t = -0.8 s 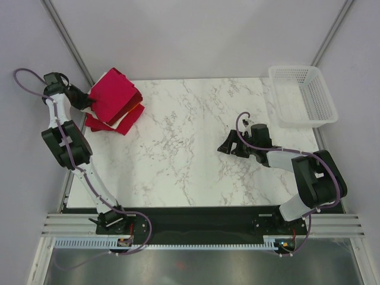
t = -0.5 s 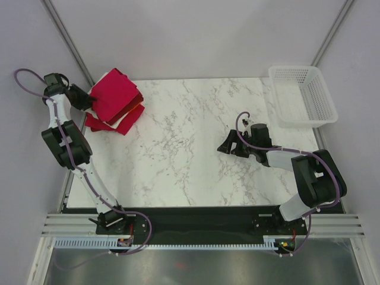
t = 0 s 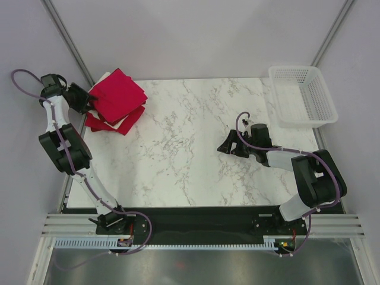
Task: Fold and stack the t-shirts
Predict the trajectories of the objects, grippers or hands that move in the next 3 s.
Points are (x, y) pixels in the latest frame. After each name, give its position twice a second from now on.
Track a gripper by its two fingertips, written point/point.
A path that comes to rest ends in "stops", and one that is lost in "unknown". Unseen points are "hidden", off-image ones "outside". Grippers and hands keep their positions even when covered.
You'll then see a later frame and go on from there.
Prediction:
robot's left gripper: (92, 108)/(97, 99) (87, 98)/(89, 94) (102, 91)/(108, 86) (123, 148)/(141, 147) (118, 153)/(135, 150) (116, 147)/(134, 144) (120, 145)/(138, 144)

